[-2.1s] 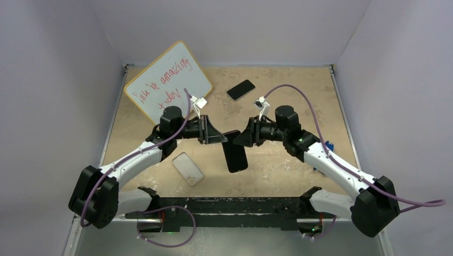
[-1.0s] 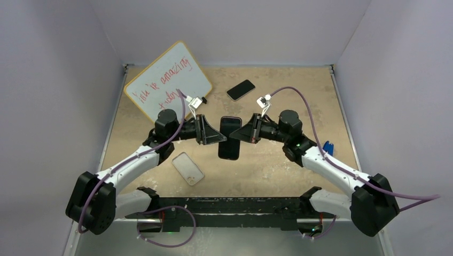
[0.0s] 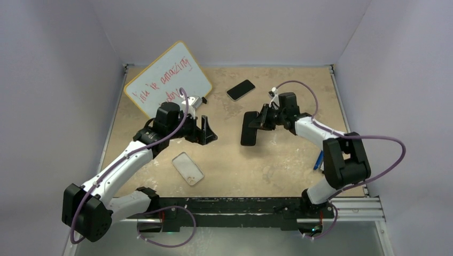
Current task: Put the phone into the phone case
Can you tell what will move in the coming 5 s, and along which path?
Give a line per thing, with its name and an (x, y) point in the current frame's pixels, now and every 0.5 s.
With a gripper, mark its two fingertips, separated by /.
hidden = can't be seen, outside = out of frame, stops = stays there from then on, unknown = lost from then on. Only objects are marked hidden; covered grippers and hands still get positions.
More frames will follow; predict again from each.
clear whitish phone case: (188, 168) (188, 168) (188, 168) (188, 168) (188, 168) (188, 168) (188, 168) (189, 168) (198, 165) (207, 160) (208, 159)
robot's left gripper: (204, 132)/(217, 137) (195, 135)/(210, 138) (180, 148)/(195, 144) (178, 158)/(189, 153) (180, 156)/(192, 151) (177, 158)/(188, 153) (175, 163)/(185, 158) (175, 168)/(183, 163) (187, 159)/(188, 159) (197, 155)/(198, 155) (192, 140)/(206, 138)
robot's right gripper: (250, 126)/(251, 126) (255, 124)/(260, 127) (260, 124)/(269, 128) (267, 121)/(269, 121) (264, 118)/(264, 118) (267, 118)/(267, 118) (257, 114)/(263, 115) (251, 117)/(261, 119) (251, 111)/(262, 114) (246, 95)/(261, 101) (235, 82)/(248, 88)

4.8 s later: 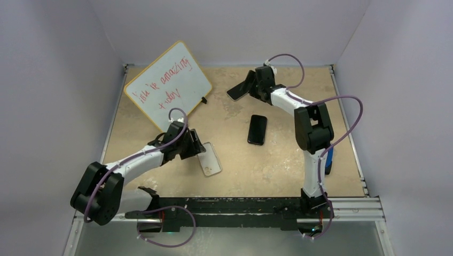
silver-edged black phone: (241, 90) (241, 90) (241, 90) (243, 91) (246, 93) (246, 93) (246, 93) (246, 93) (246, 95) (243, 106) (240, 118)
robot's left gripper: (195, 153)/(204, 150) (187, 132)/(205, 135) (182, 132)/(201, 139) (179, 131)/(199, 137) (178, 131)/(198, 137) (178, 131)/(197, 137) (177, 131)/(197, 137) (177, 132)/(197, 138) (185, 138)/(202, 142) (191, 152)/(206, 152) (194, 157)/(206, 156)
robot's right gripper: (242, 89)/(257, 96) (228, 78)/(241, 83) (214, 83)/(228, 85) (219, 89)/(233, 90) (224, 93)/(239, 94) (236, 86)/(254, 88) (238, 92)/(254, 96) (238, 92)/(254, 96) (242, 94)/(254, 96) (237, 107)/(249, 107) (229, 119)/(242, 117)

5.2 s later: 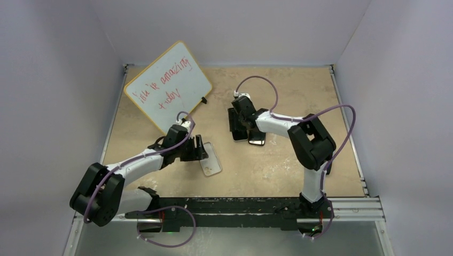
silver-edged black phone: (238, 124) (241, 135) (238, 141) (236, 143) (236, 143) (239, 144) (236, 146) (226, 151) (218, 157) stops
clear whitish phone case: (209, 159) (214, 160) (217, 161) stops
robot's left gripper: (196, 156)/(207, 156) (206, 157)/(213, 157) (209, 162)/(214, 161) (209, 162)/(214, 162) (209, 162)/(214, 161) (213, 164)/(217, 163) (209, 159)/(217, 157) (187, 144)/(205, 142) (181, 144)/(199, 142) (181, 144)/(198, 142) (185, 147)/(201, 145)
robot's right gripper: (232, 127)/(245, 125) (235, 138)/(248, 136) (232, 142)/(245, 140) (230, 144)/(243, 141) (229, 145)/(244, 141) (232, 147)/(245, 143) (231, 143)/(245, 141) (216, 150)/(229, 150) (210, 157)/(223, 158) stops

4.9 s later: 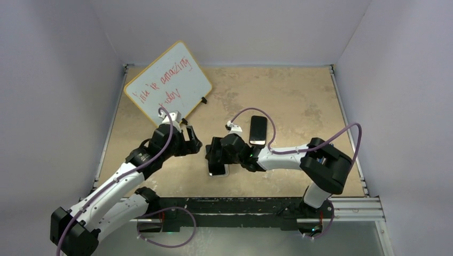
robot's left gripper: (184, 145)/(201, 143) (192, 154)/(204, 153) (202, 159)/(209, 158) (208, 157)/(210, 157) (211, 156)/(213, 156) (204, 155)/(211, 154) (208, 157)/(211, 156) (211, 156)/(214, 156) (210, 157)/(216, 157) (211, 159)/(213, 159) (212, 159)/(213, 159)
robot's right gripper: (207, 156)/(223, 157) (212, 151)/(222, 151) (226, 154)/(233, 155) (225, 159)/(229, 160) stops

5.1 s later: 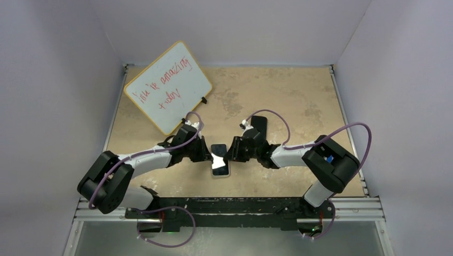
silver-edged black phone: (220, 160) (220, 160) (219, 159) (216, 158) (215, 157) (217, 155) (226, 142) (226, 144) (226, 144) (225, 144) (220, 134)
clear whitish phone case: (220, 161) (220, 161) (219, 160) (217, 159) (216, 157) (218, 155) (226, 142) (226, 144) (226, 144) (225, 144) (220, 134)
robot's left gripper: (212, 159)/(213, 159) (208, 159)/(212, 158) (211, 159)/(212, 159) (209, 159)/(210, 159) (211, 160)/(211, 160) (207, 150)/(217, 150) (210, 134)/(220, 138) (220, 135)/(223, 139) (219, 134)/(219, 136) (218, 134)/(219, 134) (218, 136)/(221, 138)
robot's right gripper: (224, 157)/(228, 158) (222, 157)/(228, 158) (219, 156)/(227, 158) (213, 151)/(218, 153) (216, 157)/(217, 158) (219, 154)/(219, 155) (229, 141)/(229, 141) (230, 144)/(230, 143) (229, 145)/(229, 145) (227, 143)/(227, 143) (223, 132)/(223, 132)

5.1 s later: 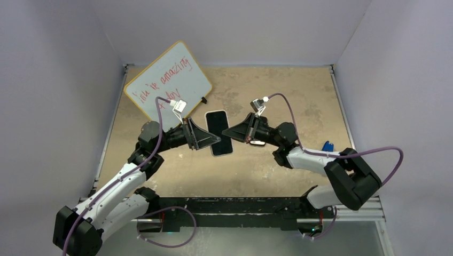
silver-edged black phone: (219, 133) (218, 132) (221, 122) (221, 122) (222, 122) (223, 127) (223, 134) (224, 136) (224, 136) (222, 135) (219, 132)
clear whitish phone case: (219, 133) (218, 132) (221, 122) (221, 122) (222, 122) (223, 127) (223, 134) (224, 136) (224, 136) (222, 135) (219, 132)
robot's left gripper: (219, 137)/(220, 138) (218, 140)/(219, 140) (219, 144)/(219, 144) (217, 142)/(218, 142) (219, 139)/(219, 139) (216, 141)/(220, 140) (214, 129)/(217, 129) (214, 125)/(215, 125) (213, 125)/(215, 125) (210, 128)/(215, 128) (216, 130)/(217, 130)
robot's right gripper: (222, 131)/(222, 131) (222, 130)/(221, 131) (224, 121)/(224, 121) (225, 121)/(225, 121) (225, 121)/(225, 122) (227, 127)/(227, 127) (226, 132)/(226, 132) (226, 136)/(226, 136) (226, 136)/(226, 136) (225, 134)/(225, 133) (222, 132)/(222, 132)

